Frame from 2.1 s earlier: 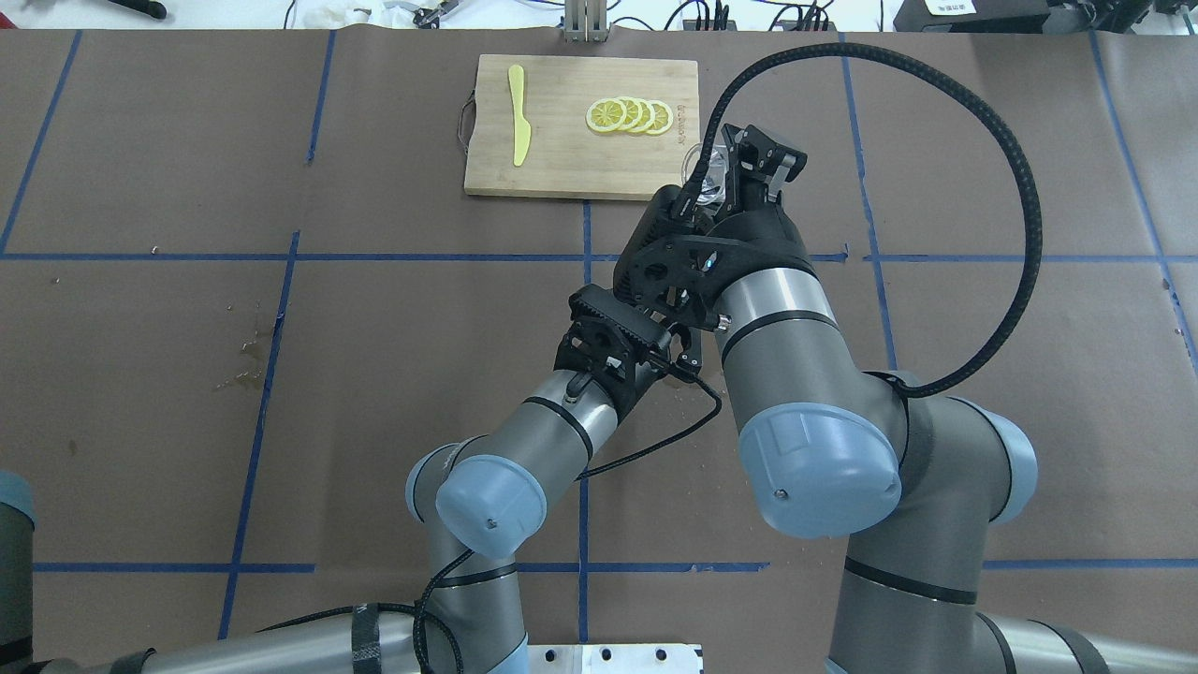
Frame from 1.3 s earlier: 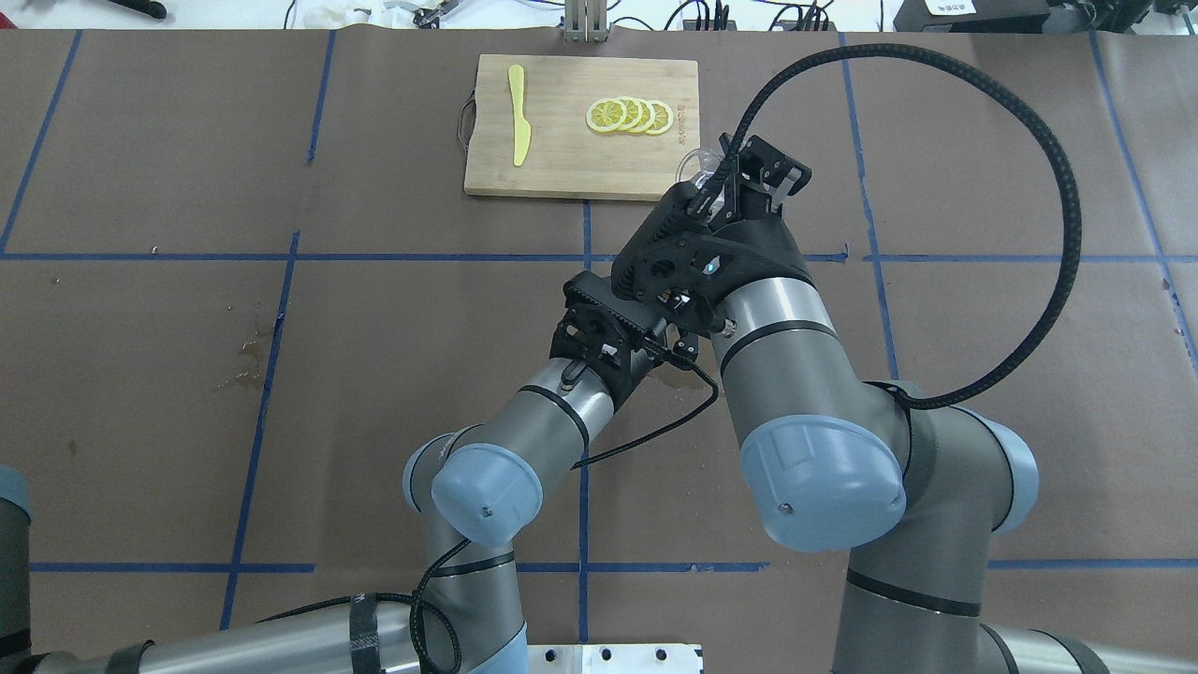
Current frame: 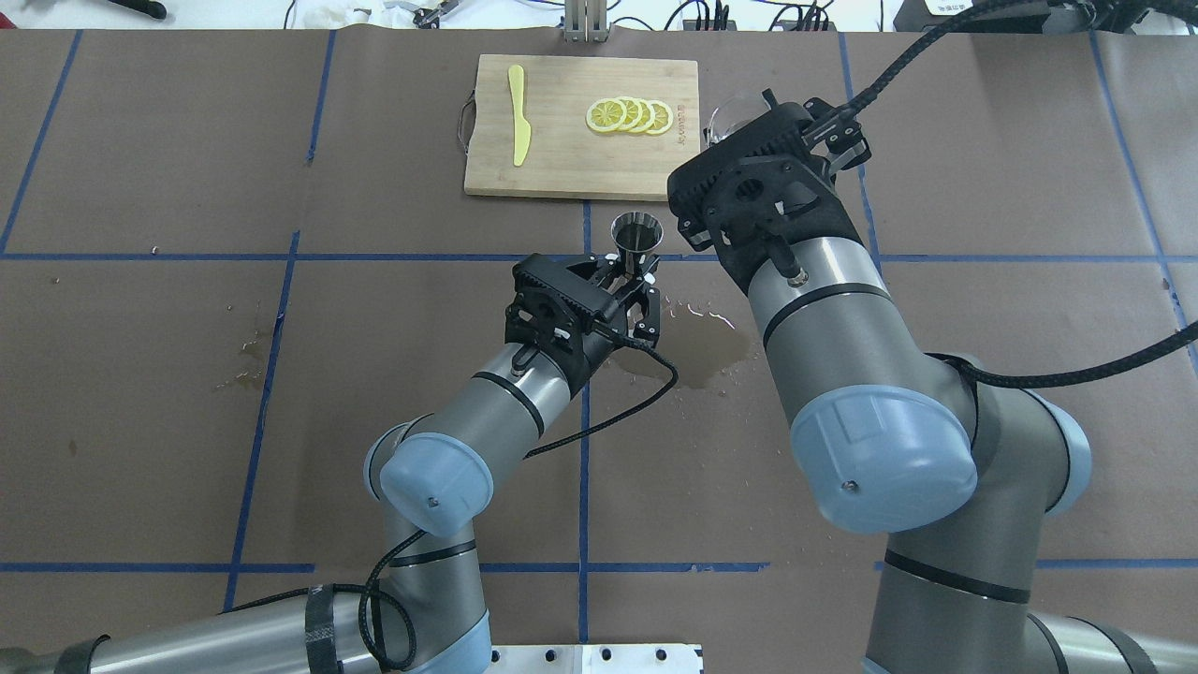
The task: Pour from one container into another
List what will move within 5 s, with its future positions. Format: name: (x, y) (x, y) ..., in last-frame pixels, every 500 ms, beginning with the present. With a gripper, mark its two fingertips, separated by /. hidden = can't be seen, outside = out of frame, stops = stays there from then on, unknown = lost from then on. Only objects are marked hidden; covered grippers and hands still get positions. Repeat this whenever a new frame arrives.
steel jigger: (635, 247) (562, 200) (490, 153) (404, 144) (295, 156) (212, 184) (143, 219) (163, 261) (182, 302) (197, 311) (214, 324)
small clear glass cup: (732, 133) (783, 151) (834, 169) (894, 198) (940, 231) (965, 253) (985, 270) (996, 275) (1007, 281) stops
robot's left gripper: (639, 246)/(655, 255) (568, 196)/(585, 204) (505, 146)/(522, 152) (416, 142)/(433, 147) (311, 155)/(328, 157) (210, 169)/(227, 169) (157, 213)/(174, 210) (177, 257)/(193, 255) (191, 289)/(208, 287) (205, 301)/(221, 299) (210, 306)/(233, 304)
robot's right gripper: (715, 130)/(766, 98) (744, 140)/(798, 114) (806, 170)/(859, 149) (867, 198)/(919, 181) (915, 229)/(964, 216) (937, 255)/(982, 246) (951, 262)/(996, 254) (968, 267)/(1013, 260) stops

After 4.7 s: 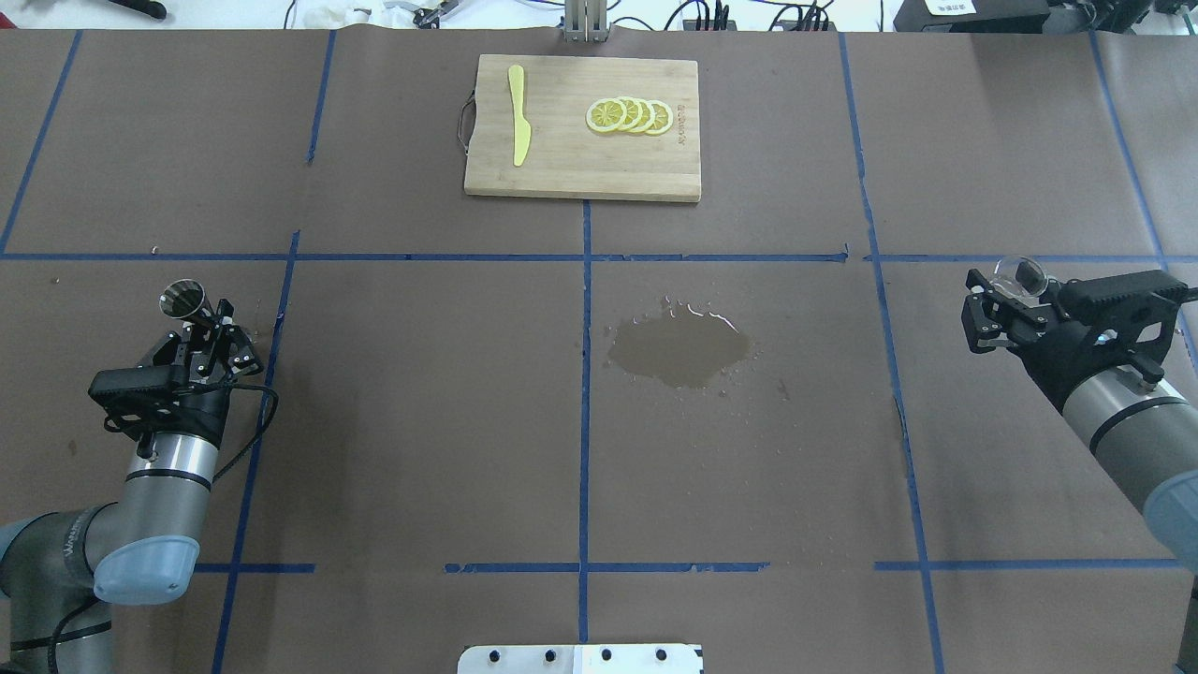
small clear glass cup: (1007, 283) (1007, 283) (1007, 283) (1003, 287) (999, 293) (996, 308) (991, 331) (985, 348) (958, 362) (946, 367) (939, 370)
robot's left gripper: (210, 303)/(226, 302) (209, 308)/(239, 306) (206, 314)/(259, 310) (199, 322)/(270, 317) (186, 336)/(257, 331) (167, 361)/(239, 359) (170, 390)/(243, 391) (161, 411)/(235, 415) (169, 416)/(242, 420) stops
robot's right gripper: (972, 274)/(1016, 267) (972, 274)/(1017, 267) (972, 275)/(1016, 269) (969, 278)/(1013, 271) (964, 284)/(1008, 277) (960, 299)/(1003, 292) (960, 318)/(1002, 313) (956, 332)/(996, 328) (927, 343)/(966, 340) (899, 345)/(936, 342) (898, 346)/(935, 344)

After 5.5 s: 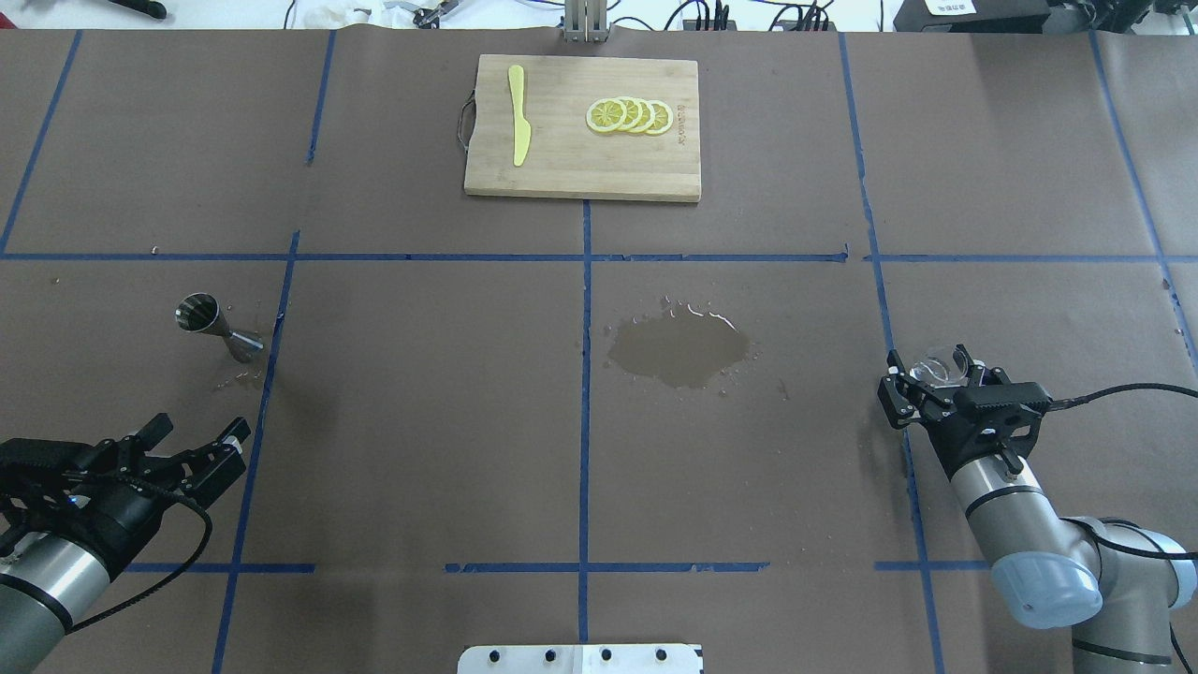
robot's left gripper: (172, 418)/(244, 422) (172, 417)/(244, 421) (174, 416)/(245, 420) (174, 416)/(246, 420) (183, 421)/(255, 425) (196, 427)/(267, 432) (185, 405)/(260, 415) (177, 351)/(254, 366) (163, 248)/(240, 277) outside/(76, 139) outside
robot's right gripper: (893, 351)/(951, 347) (889, 354)/(957, 349) (906, 363)/(975, 356) (912, 374)/(981, 365) (937, 394)/(1007, 382) (947, 410)/(1018, 396) (957, 399)/(1030, 386) (983, 340)/(1060, 329) (994, 258)/(1078, 240) (1045, 210)/(1129, 187) (1122, 211)/(1193, 185)

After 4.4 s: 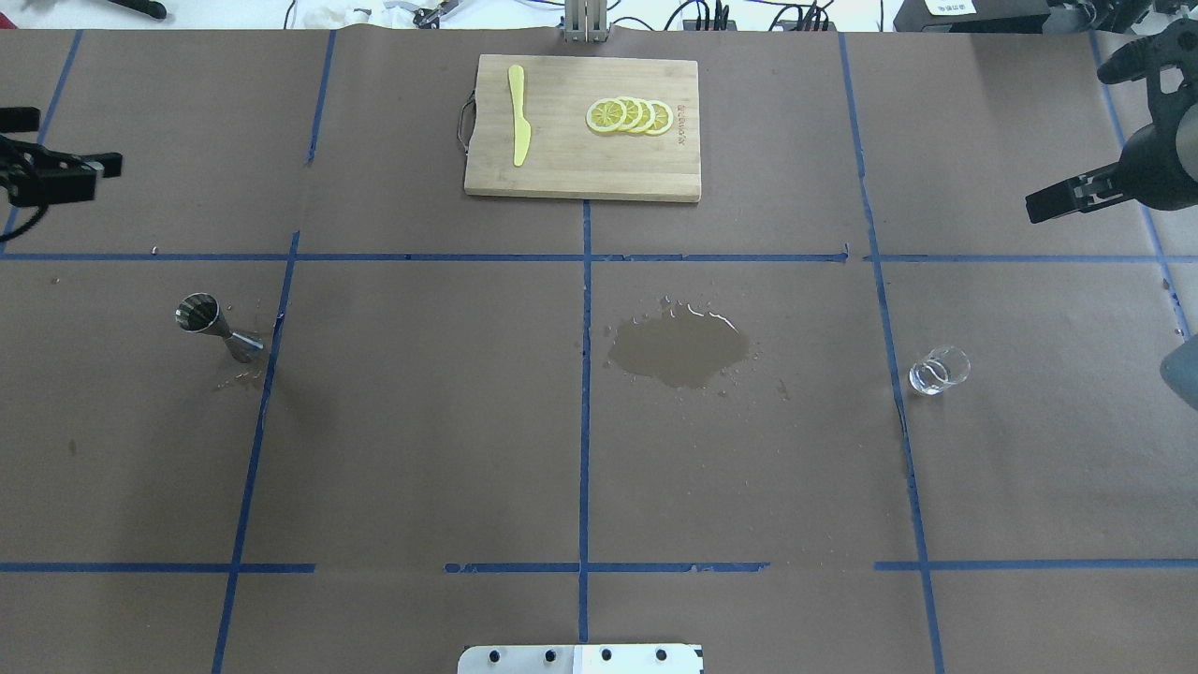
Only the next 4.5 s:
robot's left gripper: (39, 120)/(116, 163) outside outside outside outside outside outside outside stops
robot's right gripper: (1034, 213)/(1118, 189) (1111, 208)/(1184, 183) (1129, 220)/(1196, 197) (1157, 227)/outside outside outside outside outside stops

